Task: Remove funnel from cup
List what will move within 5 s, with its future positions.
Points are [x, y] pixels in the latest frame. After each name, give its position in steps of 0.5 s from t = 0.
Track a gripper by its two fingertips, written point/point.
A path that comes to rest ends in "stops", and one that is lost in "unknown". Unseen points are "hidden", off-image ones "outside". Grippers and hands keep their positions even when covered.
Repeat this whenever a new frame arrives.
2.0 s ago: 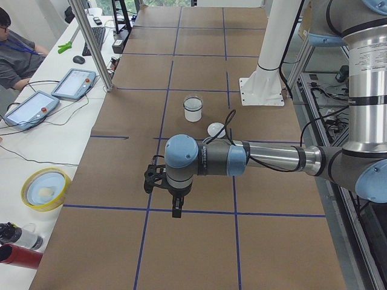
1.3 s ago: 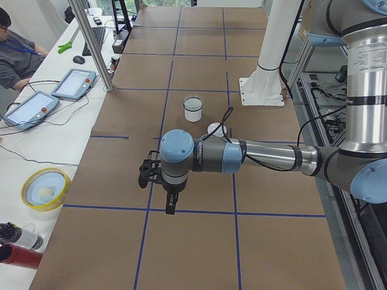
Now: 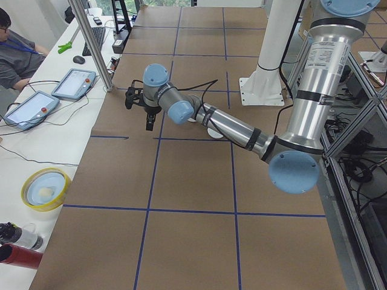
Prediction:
clear glass funnel: hidden hidden [193, 103] [193, 103] [193, 101] [193, 96] [192, 92] [183, 85] [166, 97] [149, 109] [136, 119]
black two-finger gripper: [149, 130]/[150, 129] [165, 116]/[166, 114] [181, 101]/[181, 98] [190, 99]/[190, 97] [192, 96]/[192, 94] [192, 90]/[192, 88] [190, 84]/[191, 82] [179, 77]/[181, 75] [162, 89]/[163, 87] [144, 101]/[145, 99] [132, 110]/[133, 108]

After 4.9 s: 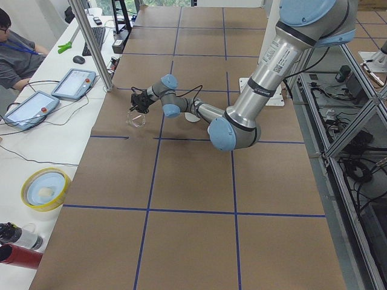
black two-finger gripper: [130, 111]/[131, 109] [138, 108]/[139, 106] [146, 105]/[147, 103] [157, 104]/[159, 102] [183, 109]/[185, 107] [205, 115]/[206, 113] [212, 123]/[213, 120] [219, 131]/[220, 127] [218, 132]/[219, 128] [217, 130]/[217, 127] [215, 126]/[216, 123]

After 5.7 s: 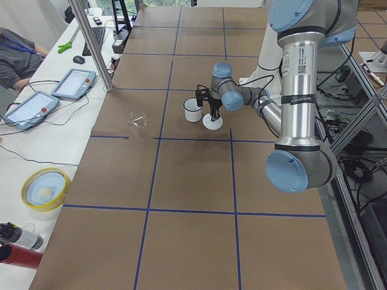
white round lid: [212, 121] [206, 113] [199, 104] [195, 99] [194, 100] [194, 102] stops
black two-finger gripper: [213, 121]/[214, 118] [206, 112]/[207, 109] [200, 103]/[200, 100] [196, 98]/[196, 95] [195, 99]/[196, 96] [194, 100]/[194, 97] [193, 101]/[194, 98] [193, 102]/[194, 99] [193, 103]/[194, 99] [187, 101]/[188, 98] [182, 118]/[182, 116]

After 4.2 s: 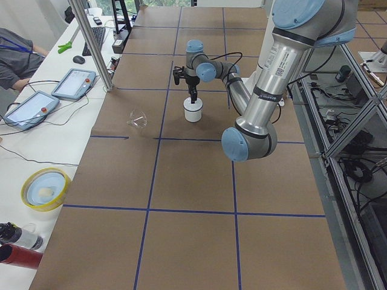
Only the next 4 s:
black two-finger gripper: [193, 103]/[193, 100] [184, 100]/[184, 98] [182, 134]/[182, 131] [182, 172]/[182, 169] [181, 211]/[182, 207] [180, 216]/[181, 213] [180, 214]/[180, 211] stops

